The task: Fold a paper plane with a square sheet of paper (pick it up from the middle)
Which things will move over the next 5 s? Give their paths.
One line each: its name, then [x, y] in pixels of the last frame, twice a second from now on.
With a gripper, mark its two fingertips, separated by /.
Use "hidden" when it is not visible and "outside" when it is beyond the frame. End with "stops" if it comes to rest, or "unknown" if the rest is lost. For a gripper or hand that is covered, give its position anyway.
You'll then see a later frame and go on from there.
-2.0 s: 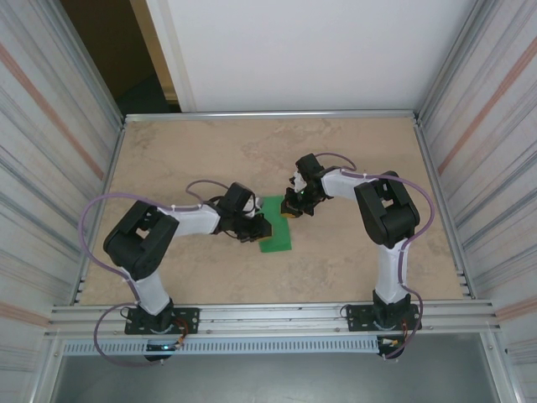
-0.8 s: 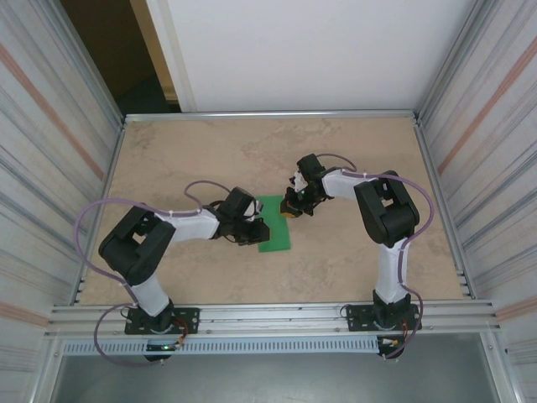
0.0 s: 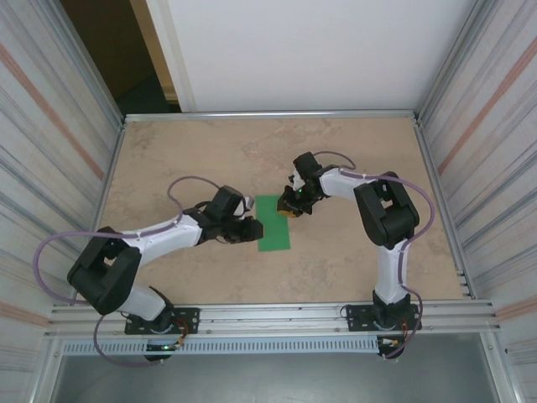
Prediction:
robot's left gripper: [258, 235]/[263, 235] [263, 211]/[271, 208] [265, 211]/[273, 207] [262, 211]/[270, 207] [260, 209]/[268, 204] [260, 209]/[268, 203] [260, 209]/[268, 203] [260, 209]/[268, 203] [261, 208]/[268, 203] [262, 205]/[269, 200] [264, 203]/[269, 199]
robot's right gripper: [279, 211]/[282, 213] [286, 197]/[305, 207] [292, 203]/[308, 213] [290, 213]/[302, 222] [285, 230]/[294, 236] [284, 231]/[292, 236] [283, 233]/[291, 238] [280, 231]/[287, 235] [284, 231]/[286, 232] [287, 233]/[287, 233] [282, 227]/[282, 227]

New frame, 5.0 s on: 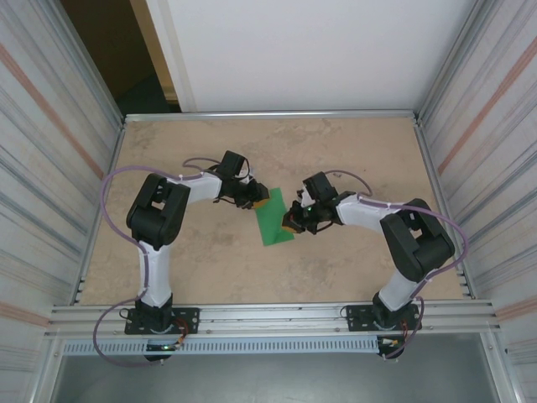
robot's right gripper: [282, 226]/[282, 226] [270, 222]/[270, 222] stops

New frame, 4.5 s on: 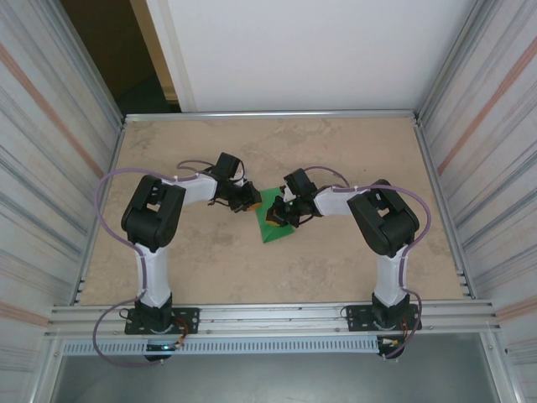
robot's left gripper: [260, 205]/[262, 203] [260, 205]/[262, 203] [260, 205]/[262, 203] [260, 205]/[262, 203] [246, 187]/[249, 184] [255, 207]/[256, 206] [264, 218]/[264, 218] [261, 221]/[262, 221] [261, 219]/[261, 219] [261, 214]/[261, 214] [260, 214]/[260, 214]
robot's right gripper: [266, 220]/[266, 220] [266, 221]/[266, 221] [267, 221]/[267, 221] [267, 221]/[267, 222] [260, 216]/[267, 221] [267, 222]/[267, 222] [267, 221]/[267, 221] [267, 221]/[267, 221] [270, 212]/[270, 212] [272, 216]/[272, 216] [277, 217]/[277, 217]

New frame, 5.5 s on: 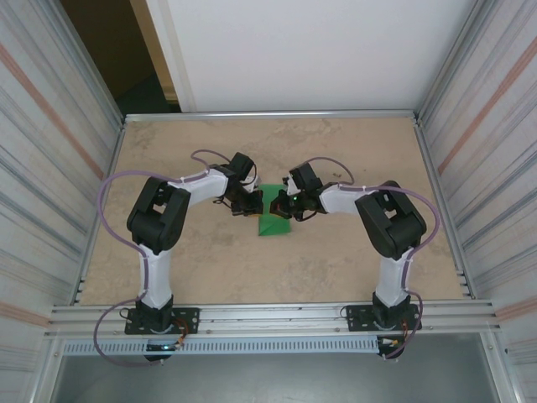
robot's left gripper: [260, 214]/[261, 214] [260, 214]/[260, 214] [260, 214]/[260, 214] [260, 214]/[260, 214] [264, 207]/[266, 206] [272, 225]/[273, 225] [271, 227]/[273, 226] [269, 228]/[271, 227] [268, 228]/[270, 228] [266, 228]/[268, 228] [258, 223]/[264, 222]
robot's right gripper: [270, 212]/[270, 212] [289, 209]/[289, 209] [274, 208]/[274, 208] [273, 215]/[273, 215] stops

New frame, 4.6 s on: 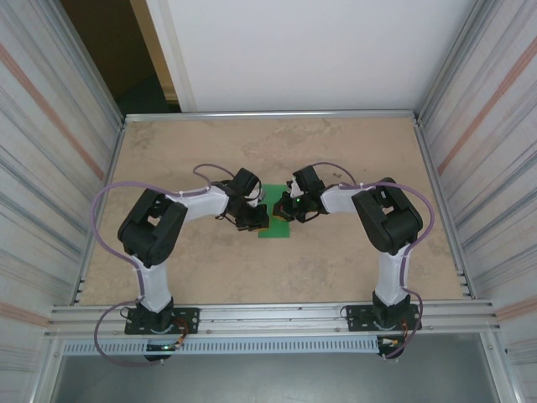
robot's left gripper: [266, 228]/[268, 228] [256, 225]/[264, 224] [256, 233]/[265, 233] [255, 233]/[260, 233] [256, 233]/[260, 233] [256, 233]/[259, 233] [256, 234]/[259, 233] [256, 233]/[259, 232] [256, 233]/[260, 232] [264, 232]/[267, 231] [262, 220]/[267, 219]
robot's right gripper: [273, 215]/[273, 215] [273, 215]/[273, 215] [273, 215]/[273, 215] [273, 215]/[274, 216] [269, 216]/[270, 217] [270, 216]/[271, 217] [273, 216]/[274, 217] [275, 216]/[276, 217] [270, 215]/[271, 216] [280, 214]/[283, 215] [286, 229]/[288, 229]

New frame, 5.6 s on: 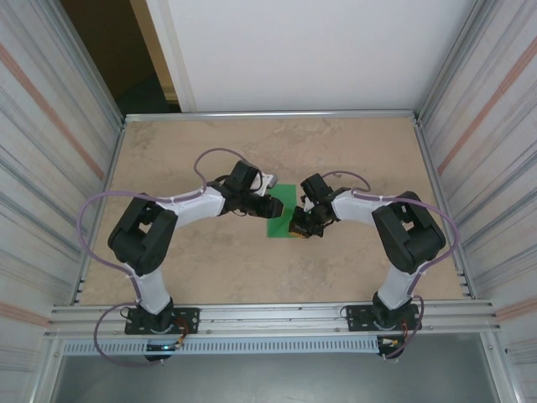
robot's right gripper: [291, 232]/[293, 233] [291, 232]/[293, 233] [291, 232]/[293, 233] [291, 232]/[293, 233] [291, 232]/[293, 233] [282, 217]/[284, 218] [282, 208]/[283, 209] stops

